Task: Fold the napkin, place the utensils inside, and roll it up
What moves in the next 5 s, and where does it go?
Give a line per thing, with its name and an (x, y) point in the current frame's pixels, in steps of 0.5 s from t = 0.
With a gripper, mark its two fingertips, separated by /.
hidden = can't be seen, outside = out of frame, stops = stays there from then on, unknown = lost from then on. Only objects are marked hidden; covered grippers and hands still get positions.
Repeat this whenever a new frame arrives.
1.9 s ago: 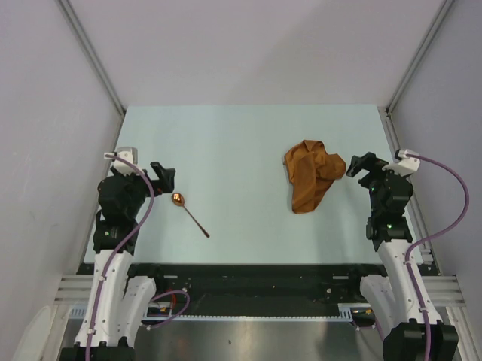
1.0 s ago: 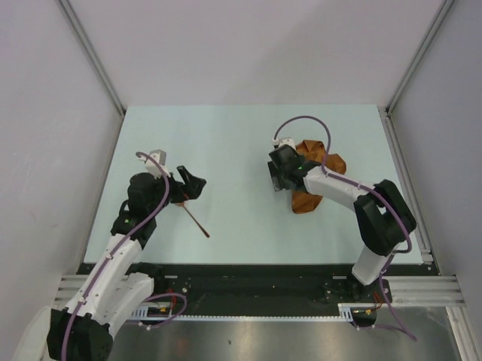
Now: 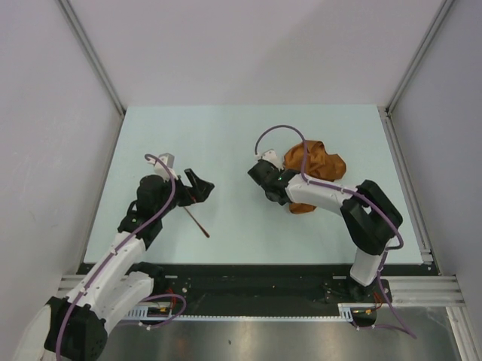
orange-brown cloth napkin: (311, 173) (293, 179) (286, 182) (285, 182) (285, 182) (285, 182) (285, 181) (282, 176) (281, 172) (283, 152) (283, 145)
robot's left gripper: (193, 188)/(212, 185) (208, 197)/(226, 193) (227, 192)/(240, 190) (233, 183)/(242, 182) (235, 184)/(245, 183) (240, 183)/(240, 183) (232, 186)/(232, 186) (221, 186)/(221, 186) (216, 180)/(216, 180) (195, 147)/(195, 147) (168, 113)/(168, 113)
robot's right gripper: (286, 190)/(286, 190) (243, 208)/(257, 200) (283, 193)/(299, 192) (288, 192)/(303, 192) (291, 191)/(306, 192) (293, 191)/(308, 193) (312, 187)/(326, 191) (313, 169)/(327, 173) (312, 170)/(312, 170) (335, 114)/(335, 114) (376, 95)/(376, 95)

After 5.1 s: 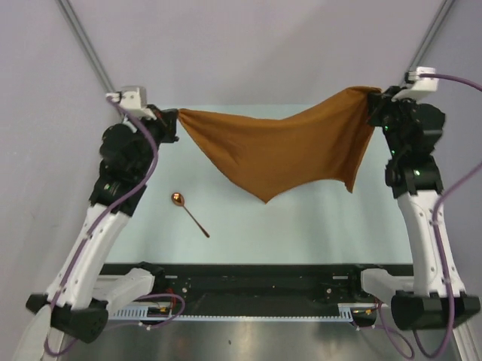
orange-brown cloth napkin: (283, 145) (288, 181) (288, 181) (288, 181) (288, 181) (288, 177) (288, 178) (288, 178) (288, 178) (283, 174) (250, 152)
robot's left gripper: (177, 110)/(177, 110) (208, 150)/(208, 150) (209, 147)/(209, 147) (212, 146)/(212, 146) (211, 145)/(211, 145) (211, 145)/(211, 145) (212, 145)/(212, 145) (212, 145)/(212, 145) (211, 145)/(211, 145) (211, 145)/(211, 145) (198, 110)/(198, 110)
robot's right gripper: (369, 94)/(369, 94) (303, 147)/(323, 147) (267, 212)/(284, 207) (269, 250)/(289, 241) (278, 238)/(289, 232) (275, 205)/(281, 202) (277, 239)/(289, 233) (285, 216)/(297, 213) (285, 218)/(295, 216) (292, 217)/(293, 217) (301, 171)/(301, 171)

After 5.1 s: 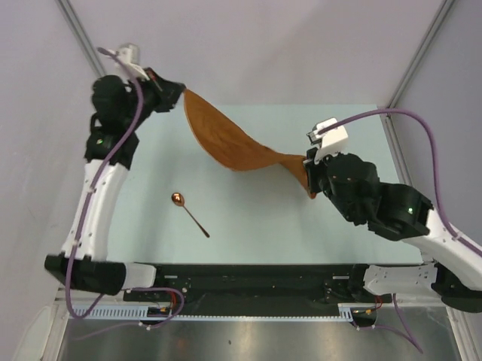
orange-brown cloth napkin: (242, 146) (266, 173) (317, 193) (326, 156) (325, 162) (325, 162) (323, 159) (316, 144) (318, 159) (304, 188) (294, 195)
robot's left gripper: (184, 85)/(184, 85) (148, 59)/(148, 59) (219, 86)/(219, 86) (276, 128)/(289, 130) (259, 171)/(275, 173) (265, 174)/(277, 175) (272, 176)/(272, 176) (247, 142)/(247, 142) (221, 154)/(221, 154) (232, 175)/(232, 175) (212, 150)/(236, 152)
robot's right gripper: (304, 160)/(304, 160) (333, 107)/(333, 107) (355, 113)/(355, 113) (355, 86)/(355, 86) (349, 102)/(349, 102) (351, 100)/(351, 100) (358, 98)/(358, 98) (417, 90)/(417, 90) (444, 77)/(444, 77) (367, 125)/(371, 125) (334, 136)/(353, 138)

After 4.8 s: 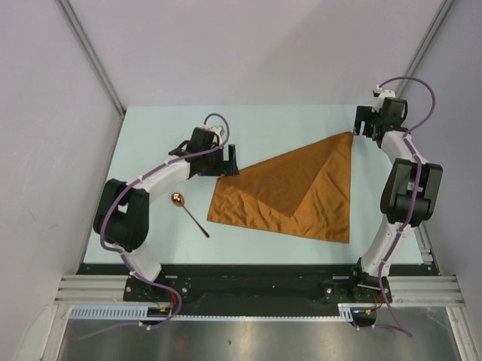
robot's left gripper: (217, 173)/(238, 173) (197, 145)/(221, 148) (189, 153)/(213, 156) (188, 153)/(213, 155) (191, 154)/(214, 156) (193, 155)/(216, 158) (194, 156)/(217, 159) (197, 157)/(220, 159) (202, 157)/(224, 160) (206, 157)/(226, 159) (207, 159)/(228, 161)
robot's right gripper: (355, 128)/(376, 129) (277, 190)/(290, 187) (282, 214)/(290, 212) (289, 215)/(295, 214) (289, 214)/(293, 213) (289, 213)/(290, 212) (292, 212)/(292, 212) (314, 219)/(314, 219) (334, 231)/(334, 231) (345, 236)/(345, 236) (349, 238)/(349, 238)

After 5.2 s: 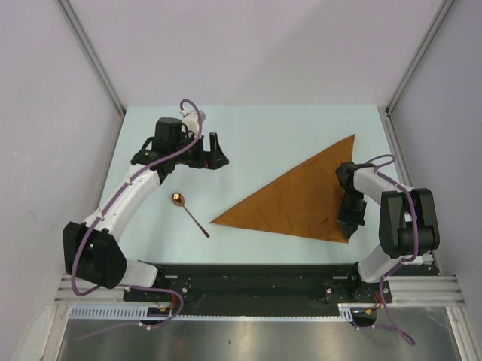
copper spoon: (189, 213) (189, 213) (189, 213) (189, 213) (189, 213) (189, 213) (201, 195) (253, 178) (275, 180) (286, 183) (292, 185)
robot's left gripper: (207, 159)/(227, 161) (205, 158)/(225, 160) (183, 156)/(203, 153) (144, 162)/(163, 151) (143, 161)/(161, 149) (144, 159)/(161, 147) (143, 160)/(160, 147) (144, 159)/(160, 146) stops
robot's right gripper: (349, 237)/(349, 237) (337, 230)/(351, 233) (269, 197)/(280, 195) (186, 214)/(192, 208) (185, 213)/(189, 209) (187, 208)/(187, 208) (190, 199)/(190, 199) (259, 169)/(259, 169) (303, 175)/(303, 175) (301, 183)/(301, 183) (300, 183)/(300, 183)

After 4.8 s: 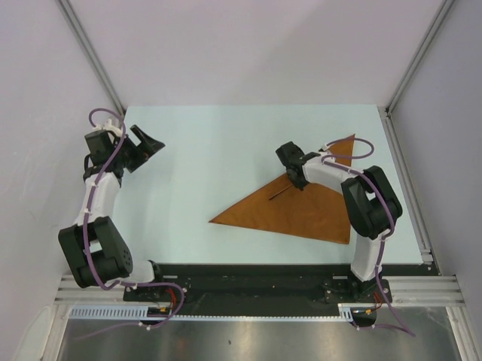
robot's right gripper: (300, 181)/(300, 181) (299, 182)/(299, 182) (295, 179)/(297, 181) (304, 163)/(311, 170) (346, 157)/(353, 163) (354, 139)/(360, 146) (351, 131)/(357, 139) (351, 131)/(356, 135) (353, 134)/(353, 134) (347, 135)/(347, 135) (334, 129)/(334, 129)

